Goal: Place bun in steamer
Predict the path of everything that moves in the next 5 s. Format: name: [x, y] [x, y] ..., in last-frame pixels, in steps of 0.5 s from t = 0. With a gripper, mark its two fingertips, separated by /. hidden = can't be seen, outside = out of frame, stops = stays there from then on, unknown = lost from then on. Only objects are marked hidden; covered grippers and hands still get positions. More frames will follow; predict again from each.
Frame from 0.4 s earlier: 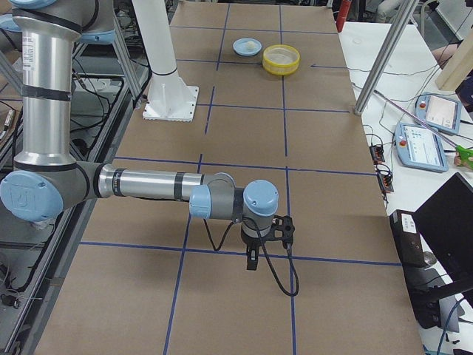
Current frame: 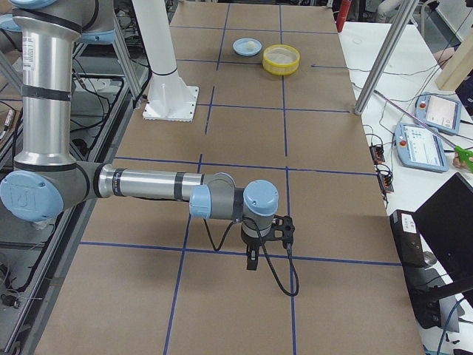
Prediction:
right gripper: outside outside outside [265, 22]/[266, 18] [261, 31]/[261, 27] [256, 41]/[257, 36] [253, 49]/[253, 44] [252, 49]/[252, 44] [251, 49]/[251, 45] [250, 49]/[250, 44] [251, 45]/[252, 41]

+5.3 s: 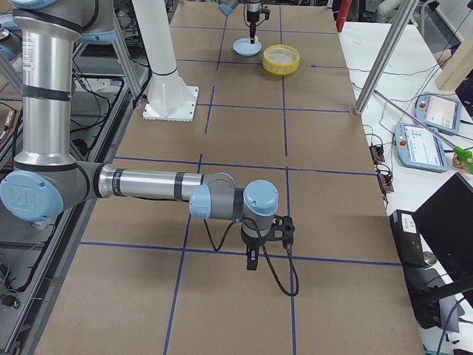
white bun: [253, 40] [263, 46] [273, 52] [280, 56] stops
right gripper: [252, 43]/[253, 39] [263, 49]/[263, 45] [273, 55]/[273, 51] [280, 60]/[280, 55] [281, 61]/[281, 55] [284, 55]/[284, 49] [289, 45]/[289, 39] outside outside outside outside

